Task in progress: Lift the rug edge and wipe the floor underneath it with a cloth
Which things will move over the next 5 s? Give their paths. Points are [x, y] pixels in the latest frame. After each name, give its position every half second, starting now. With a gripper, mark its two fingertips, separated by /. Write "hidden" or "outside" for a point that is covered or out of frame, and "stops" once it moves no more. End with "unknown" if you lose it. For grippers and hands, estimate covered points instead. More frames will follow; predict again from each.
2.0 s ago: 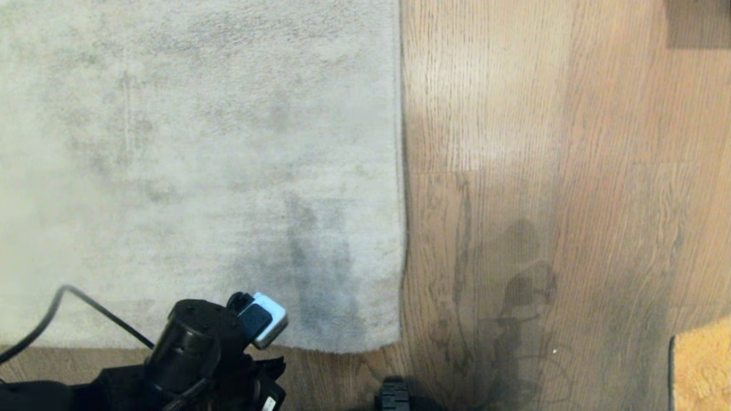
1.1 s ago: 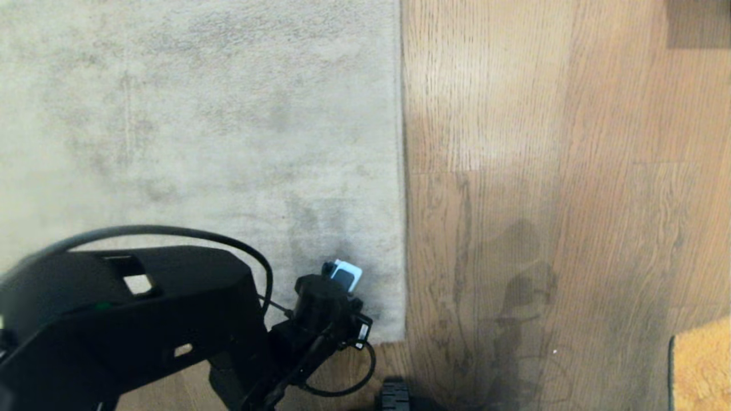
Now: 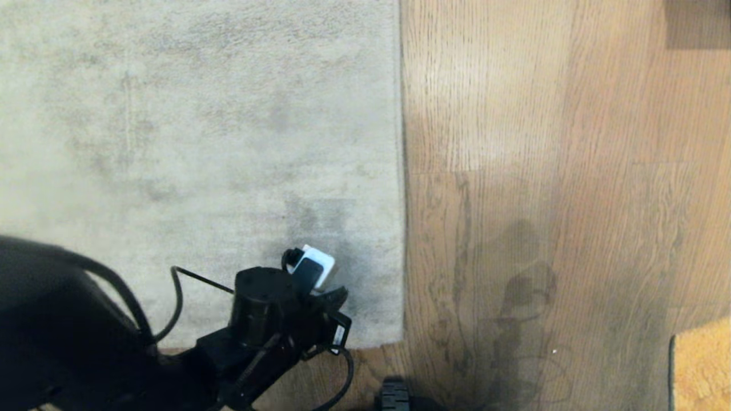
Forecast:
robot's left gripper: [354, 303]/[356, 304] [321, 298]/[322, 299] [219, 327]/[221, 328] [141, 361]/[143, 362] outside outside outside outside stops

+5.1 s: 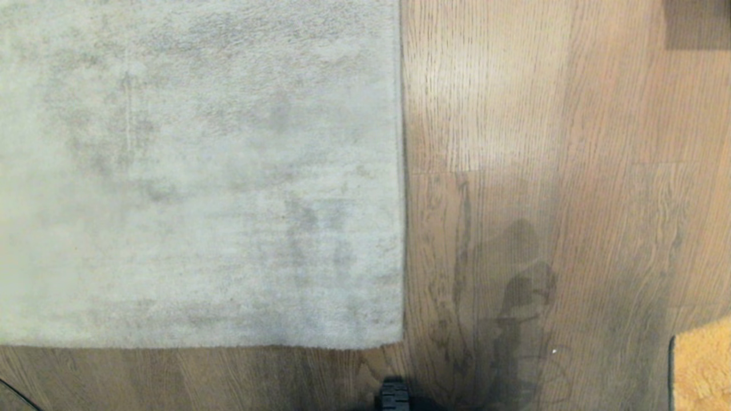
light grey rug: [202, 174] [202, 174] [202, 174] [202, 174] [202, 174] [200, 175] [181, 175] [156, 176] [142, 176] stops

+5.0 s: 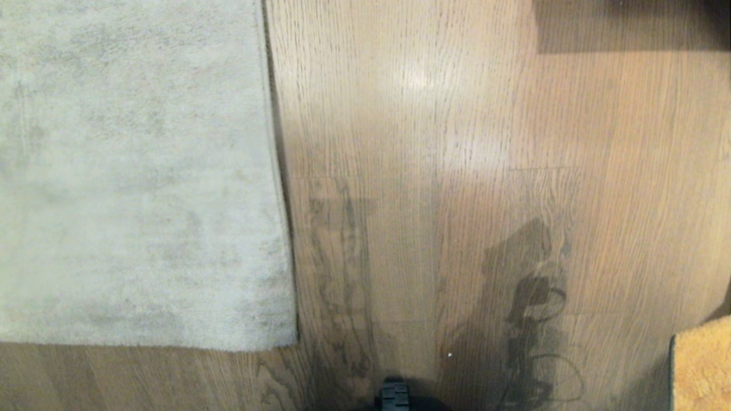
orange cleaning cloth: [710, 374] [710, 374] [710, 374] [710, 369] [705, 349] [690, 299] [675, 246] [669, 210] [663, 175] [655, 171] [650, 171]
robot's right gripper: outside outside outside outside outside outside [697, 270]/[704, 269] [683, 209]/[689, 209] [688, 199]/[694, 199] [682, 197]/[688, 197] [658, 197]/[701, 194]

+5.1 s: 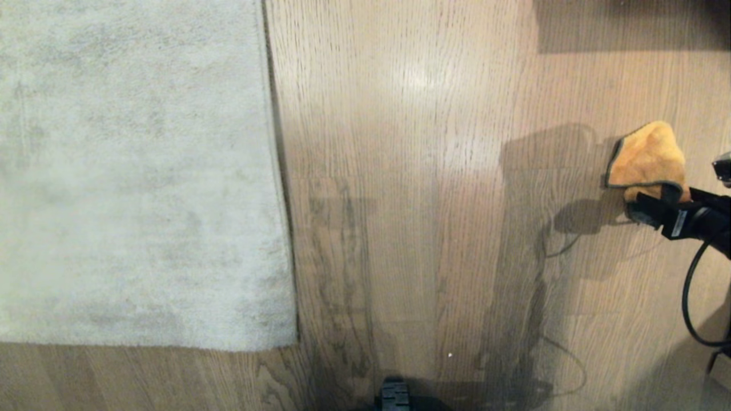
robot's right gripper: [656, 198]/[703, 193] [652, 205]/[712, 195] [666, 234]/outside [674, 259]/outside [677, 276]/outside [688, 281]/outside [711, 289]/[713, 288] [713, 306]/[714, 305] [722, 343]/[724, 342] outside outside

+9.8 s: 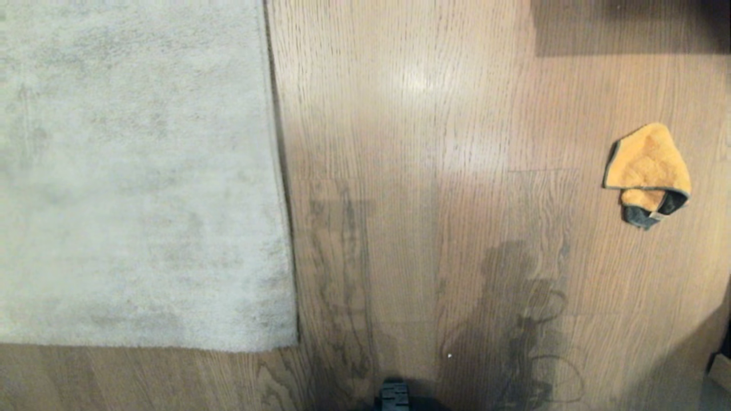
light grey rug: [143, 177] [147, 179] [151, 183] [154, 186] [156, 191] [159, 197] [162, 203] [166, 209] [171, 219] [175, 230] [178, 245]
orange cleaning cloth: [648, 175] [620, 189] [596, 204] [577, 218] [563, 233] [551, 246] [541, 261] [533, 276] [528, 292] [523, 308] [521, 324]

